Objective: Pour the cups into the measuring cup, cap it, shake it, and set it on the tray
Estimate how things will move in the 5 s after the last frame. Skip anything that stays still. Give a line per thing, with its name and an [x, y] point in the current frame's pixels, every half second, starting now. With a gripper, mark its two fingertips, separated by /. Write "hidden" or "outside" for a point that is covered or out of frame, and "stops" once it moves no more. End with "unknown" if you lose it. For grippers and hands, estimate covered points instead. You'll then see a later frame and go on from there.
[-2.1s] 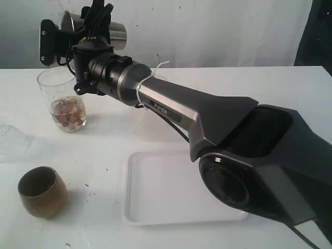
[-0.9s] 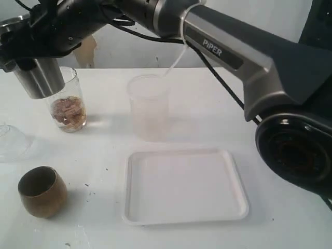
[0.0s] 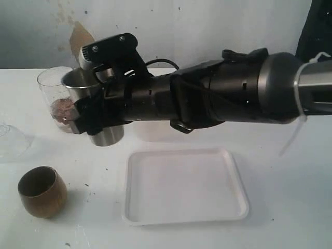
stainless steel cup: [97, 106] [183, 76] [232, 69] [218, 91] [215, 100] stops
robot's right gripper: [78, 114]/[113, 97] [182, 64]/[221, 70] [213, 71]/[246, 64] [197, 102]/[223, 96] [197, 102]/[224, 97] [199, 103]/[232, 98] [232, 123]/[239, 122] [300, 158]/[301, 158] outside outside outside

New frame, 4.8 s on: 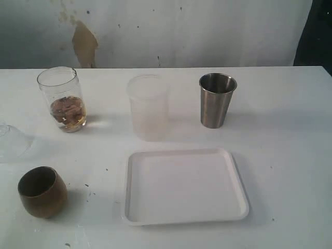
clear domed lid: [9, 144] [9, 144] [9, 144] [9, 144] [9, 144] [9, 144] [9, 144] [9, 144] [9, 144] [8, 143] [3, 110]
robot's left gripper: outside outside outside outside outside outside outside outside/[3, 107] outside/[7, 125] outside/[8, 130] outside/[0, 115]

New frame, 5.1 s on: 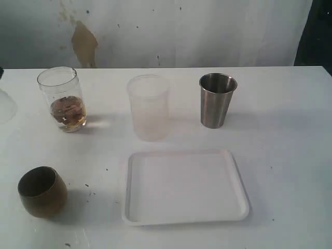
clear domed lid: [2, 104] [22, 83] [42, 61] [48, 63] [49, 67] [54, 69] [55, 67] [54, 67] [52, 68] [51, 69] [48, 68]
robot's left gripper: outside [8, 26]/[27, 26] [39, 42]/[58, 45] [33, 48]/[52, 51] [36, 54]/[55, 57] [39, 55]/[58, 58] [40, 56]/[64, 59] [40, 25]/[44, 25] [45, 40]/[45, 40] [44, 49]/[44, 49] [40, 35]/[40, 35]

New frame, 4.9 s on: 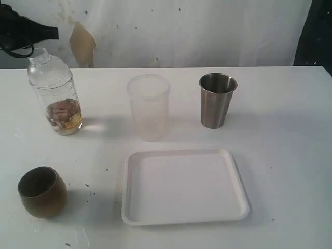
clear domed lid: [48, 68] [51, 67] [61, 62] [53, 65] [59, 65] [61, 61] [62, 61] [63, 59] [62, 59] stops
clear measuring shaker cup: [58, 103] [60, 101] [67, 95] [62, 96] [67, 96] [68, 93] [68, 93] [70, 91] [68, 91] stops
robot's left gripper: [40, 34]/[40, 34] [52, 42]/[52, 42] [65, 44]/[65, 44] [51, 44]/[51, 44] [42, 42]/[61, 43] [36, 37]/[65, 36] [41, 46]/[71, 45] [48, 55]/[75, 54] [44, 60]/[72, 58] [37, 69]/[77, 68] [30, 82]/[73, 81]

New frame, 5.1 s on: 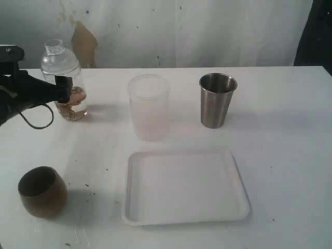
clear domed lid: [60, 59] [61, 58] [61, 57] [62, 57] [54, 50] [49, 43] [48, 36] [46, 30] [47, 25] [49, 23] [67, 33]
clear measuring shaker cup: [67, 91] [68, 90] [69, 89] [70, 89] [63, 83] [59, 78] [59, 76] [60, 73] [55, 71] [48, 70] [50, 69]
robot's left gripper: [29, 81]/[72, 82] [47, 87]/[87, 90] [56, 83]/[93, 84] [58, 84]/[94, 83] [55, 81]/[86, 78] [30, 55]/[66, 57] [27, 55]/[63, 60] [26, 62]/[64, 68] [54, 65]/[88, 80] [46, 61]/[81, 78] [31, 46]/[67, 66]

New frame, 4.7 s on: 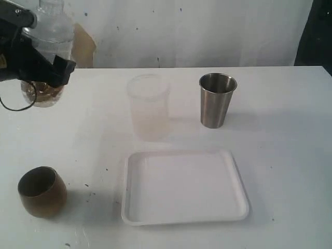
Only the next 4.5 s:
clear domed lid: [49, 22] [79, 40] [108, 59] [115, 61] [118, 59] [121, 55] [120, 54] [120, 55] [125, 53] [132, 50]
clear measuring shaker cup: [46, 69] [53, 70] [61, 71] [69, 63] [72, 52] [73, 40] [73, 31] [75, 28] [83, 24] [94, 17]
robot's left gripper: [37, 48]/[74, 65] [42, 46]/[74, 71] [75, 47]/[88, 83] [86, 38]/[86, 76] [98, 34]/[93, 72] [96, 25]/[88, 63] [97, 19]/[85, 56] [99, 20]/[83, 55] [106, 20]/[86, 52] [127, 11]/[101, 39]

